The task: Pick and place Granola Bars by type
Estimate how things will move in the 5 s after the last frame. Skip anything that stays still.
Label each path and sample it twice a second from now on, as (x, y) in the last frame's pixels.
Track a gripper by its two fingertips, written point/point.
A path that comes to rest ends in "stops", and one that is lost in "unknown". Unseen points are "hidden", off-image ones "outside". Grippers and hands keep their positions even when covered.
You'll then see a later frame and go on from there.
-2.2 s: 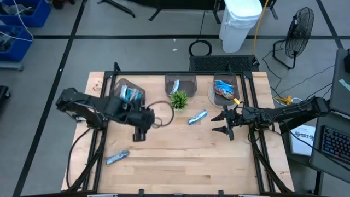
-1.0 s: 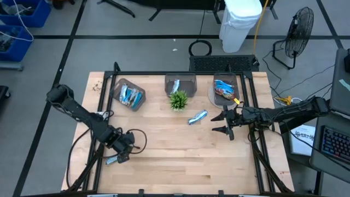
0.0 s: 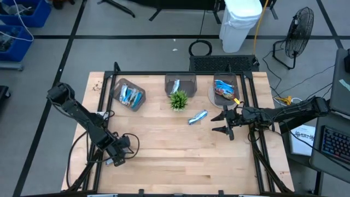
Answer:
blue and silver granola bar: (117, 158) (122, 157) (136, 147) (152, 121) (165, 92) (174, 78) (179, 78) (181, 82) (182, 84) stops
robot's left gripper: (122, 152)/(123, 156) (127, 152)/(127, 153) (144, 147)/(144, 147) (156, 114)/(156, 114) (167, 84)/(167, 84) (174, 68)/(174, 68) (180, 71)/(180, 71) (182, 74)/(182, 74) (182, 81)/(182, 81) (184, 81)/(187, 81) (183, 81)/(188, 80)

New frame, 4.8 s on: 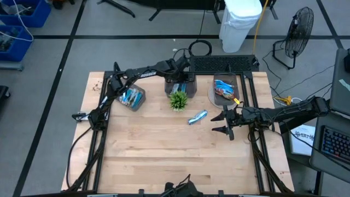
robot's left gripper: (184, 82)/(188, 81) (182, 71)/(188, 71) (189, 68)/(192, 71) (177, 89)/(178, 96) (177, 105)/(179, 113) (183, 108)/(185, 115) (186, 118)/(189, 124) (189, 127)/(191, 134) (192, 118)/(195, 124) stops

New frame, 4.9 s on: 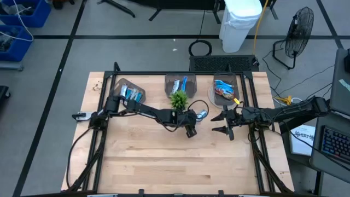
blue and silver granola bar: (197, 117) (197, 117) (198, 118) (195, 112) (184, 99) (174, 79) (172, 66) (173, 70) (171, 76) (170, 81) (171, 84)
robot's left gripper: (192, 117)/(195, 123) (191, 120)/(193, 123) (191, 122)/(191, 122) (190, 119)/(191, 119) (174, 104)/(175, 104) (167, 85)/(167, 85) (168, 70)/(168, 70) (172, 76)/(172, 76) (170, 81)/(170, 81) (169, 88)/(169, 89) (168, 89)/(170, 89)

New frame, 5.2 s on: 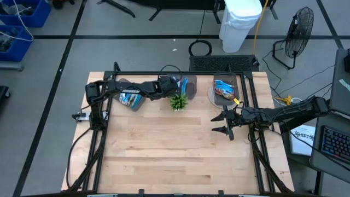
robot's left gripper: (169, 88)/(172, 89) (168, 83)/(174, 84) (173, 68)/(178, 71) (169, 76)/(170, 82) (165, 97)/(162, 104) (164, 110)/(160, 117) (158, 105)/(154, 113) (130, 100)/(128, 107) (123, 106)/(121, 112) (130, 105)/(129, 112) (136, 107)/(136, 113)
robot's right gripper: (211, 129)/(210, 121) (211, 129)/(210, 121) (211, 129)/(210, 121) (211, 129)/(210, 121) (214, 128)/(212, 120) (215, 128)/(213, 120) (218, 125)/(216, 117) (220, 125)/(217, 116) (223, 123)/(220, 115) (226, 121)/(223, 113) (226, 121)/(223, 113)

